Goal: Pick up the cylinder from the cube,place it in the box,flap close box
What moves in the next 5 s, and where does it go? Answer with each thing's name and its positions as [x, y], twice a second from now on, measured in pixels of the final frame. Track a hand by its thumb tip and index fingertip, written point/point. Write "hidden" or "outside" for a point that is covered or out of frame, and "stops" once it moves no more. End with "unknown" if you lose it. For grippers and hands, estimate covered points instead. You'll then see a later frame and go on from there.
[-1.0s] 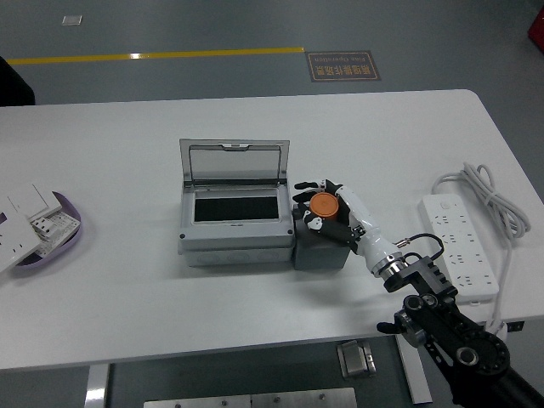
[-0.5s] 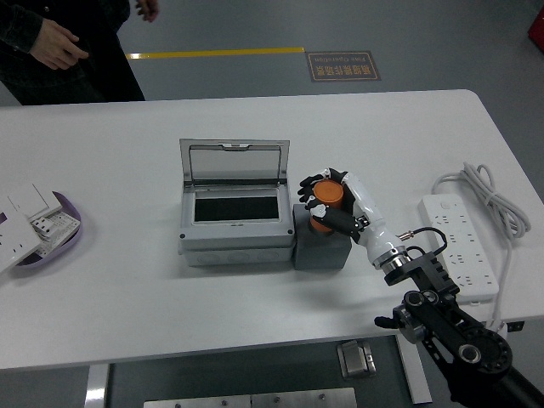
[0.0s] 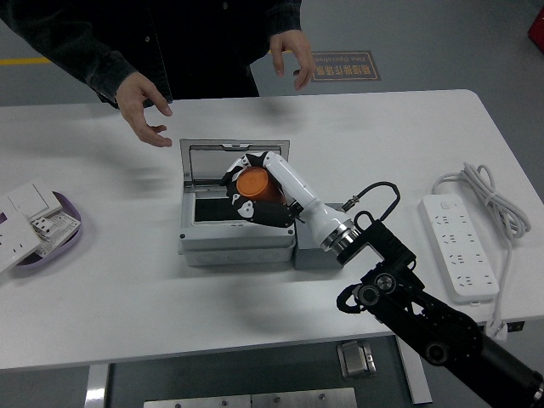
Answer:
orange cylinder: [259, 189] [244, 206] [244, 207] [242, 210] [235, 210] hidden [234, 215] stops
transparent hinged box lid: [235, 161] [235, 161] [235, 161] [235, 161] [235, 161] [235, 163] [234, 165] [234, 167] [235, 186] [236, 205] [236, 205]
white and black robot hand: [235, 201]/[227, 189] [224, 223]/[213, 210] [225, 221]/[214, 204] [219, 223]/[209, 202] [208, 231]/[202, 194] [186, 215]/[182, 169] [221, 151]/[229, 100] [227, 185]/[225, 140] [223, 229]/[217, 183] [235, 244]/[231, 200] [296, 167]/[300, 131]
human hand on the left: [170, 114]/[171, 144] [198, 146]/[180, 178] [208, 152]/[183, 184] [209, 148]/[183, 184] [207, 146]/[182, 184] [207, 146]/[182, 184] [208, 145]/[182, 184] [209, 146]/[181, 185] [197, 140]/[174, 176] [154, 119]/[144, 142] [78, 96]/[88, 99]
human hand on the right: [280, 74]/[298, 88] [263, 134]/[292, 168] [263, 145]/[289, 181] [264, 145]/[288, 181] [265, 145]/[289, 183] [264, 145]/[288, 180] [264, 145]/[290, 184] [266, 145]/[291, 184] [270, 145]/[293, 175] [280, 139]/[293, 160] outside

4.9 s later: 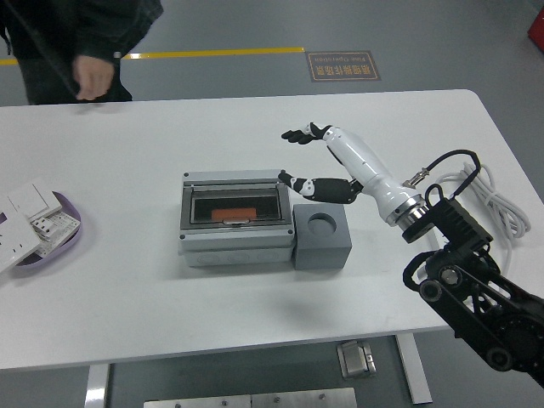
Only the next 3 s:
white and black robot hand: [279, 174]/[282, 136] [366, 139]/[371, 113] [396, 139]/[407, 111] [416, 137]/[428, 111] [421, 147]/[434, 122] [418, 151]/[430, 128] [418, 149]/[431, 126]

